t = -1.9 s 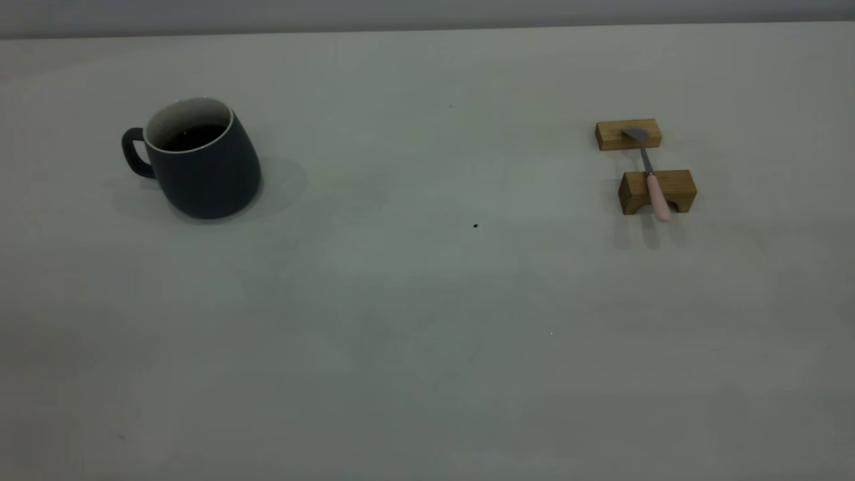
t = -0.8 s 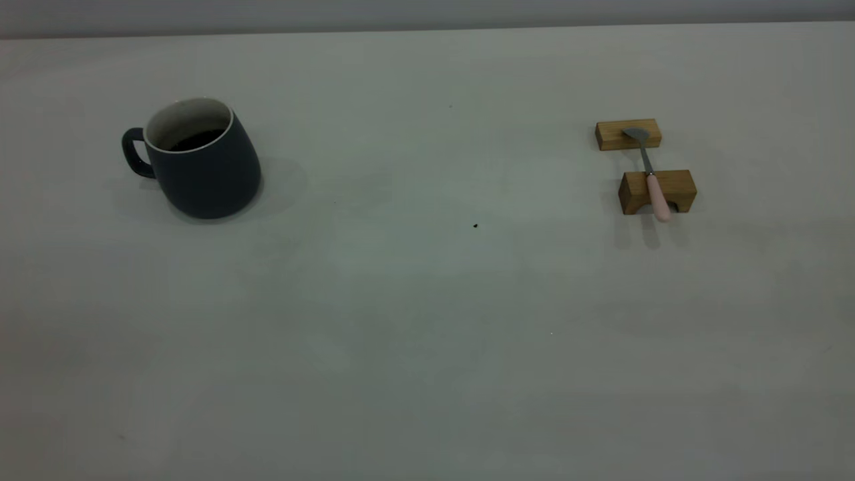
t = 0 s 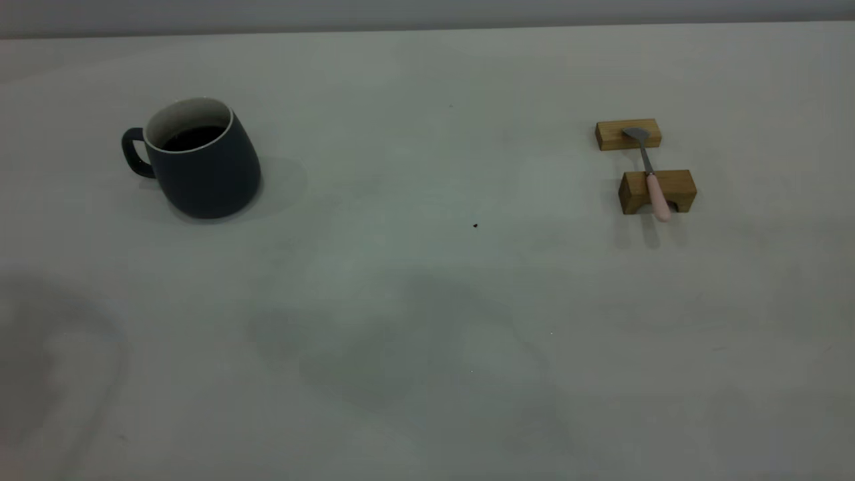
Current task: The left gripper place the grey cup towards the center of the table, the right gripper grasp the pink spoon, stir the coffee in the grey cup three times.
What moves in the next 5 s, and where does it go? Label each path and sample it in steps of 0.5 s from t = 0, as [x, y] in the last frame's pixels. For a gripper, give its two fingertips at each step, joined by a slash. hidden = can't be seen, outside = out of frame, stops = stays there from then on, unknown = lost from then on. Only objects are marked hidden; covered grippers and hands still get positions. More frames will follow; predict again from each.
dark grey cup: [199, 158] [199, 158] [199, 158] [199, 158] [204, 159] [256, 168] [330, 183] [360, 186] [382, 187] [398, 187] [398, 187]
robot's left gripper: outside outside [114, 87]/[101, 133] [154, 116]/[136, 160] [150, 130]/[143, 147] [204, 135]/[196, 152] [281, 147]/[273, 164] [327, 155]/[320, 172] [354, 153]/[347, 171] [359, 143]/[346, 184] outside/[324, 6]

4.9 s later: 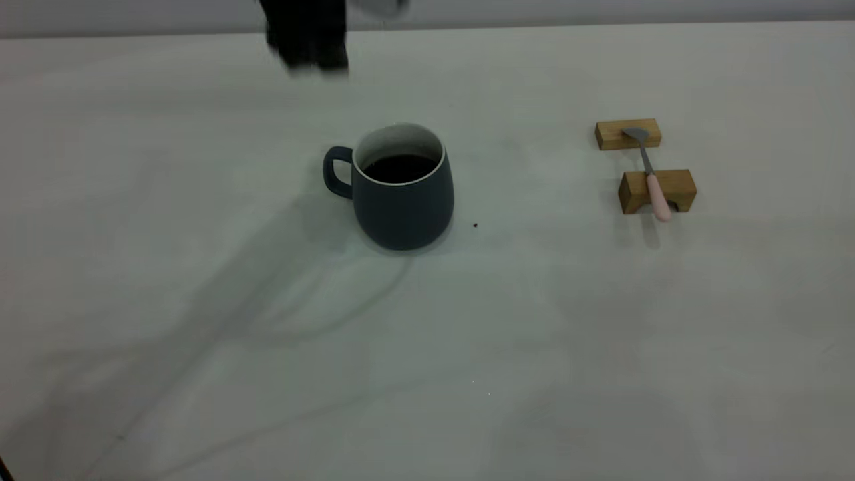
robot's left gripper: [345, 14]/[345, 77] outside outside outside outside outside stops
robot's right gripper: outside outside outside outside outside outside outside outside outside [721, 158]/[786, 148] [641, 205]/[694, 192]

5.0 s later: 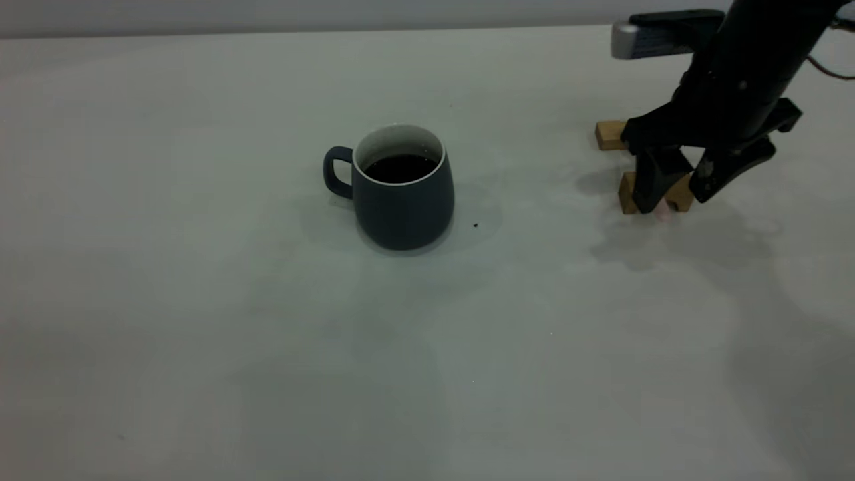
pink-handled spoon: [649, 175] [648, 175] [647, 174] [652, 157] [653, 118] hidden [387, 29] [388, 85] [390, 131] [398, 124] [406, 117]
flat wooden block: [628, 134] [628, 134] [628, 134] [663, 122] stops
robot's right gripper: [642, 203]/[696, 191] [652, 224]/[702, 210] [664, 214]/[688, 207] [671, 204]/[681, 201] [617, 104]/[629, 108] outside outside [370, 61]/[367, 70] [353, 73]/[351, 82] [381, 86]/[379, 93] [369, 69]/[368, 78]

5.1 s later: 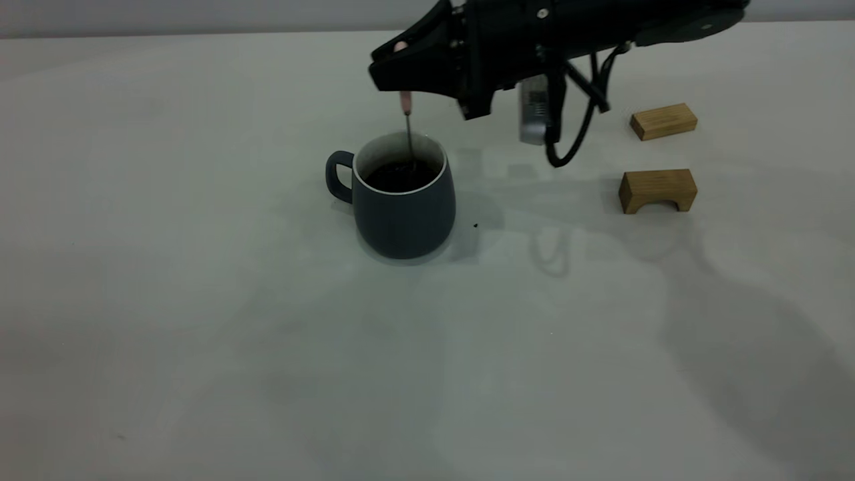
pink-handled spoon: [407, 115] [412, 126] [416, 136] [395, 130] [372, 123] [378, 136] [384, 147] [393, 156] [409, 160] [426, 164] [432, 166]
robot's right gripper: [380, 66]/[378, 76] [365, 73]/[363, 81] [380, 83]/[379, 93] [341, 80]/[342, 91] [341, 74]/[342, 86] [350, 95]/[352, 107] [350, 96]/[352, 108] [354, 107]/[359, 130] [348, 46]/[389, 123] outside outside

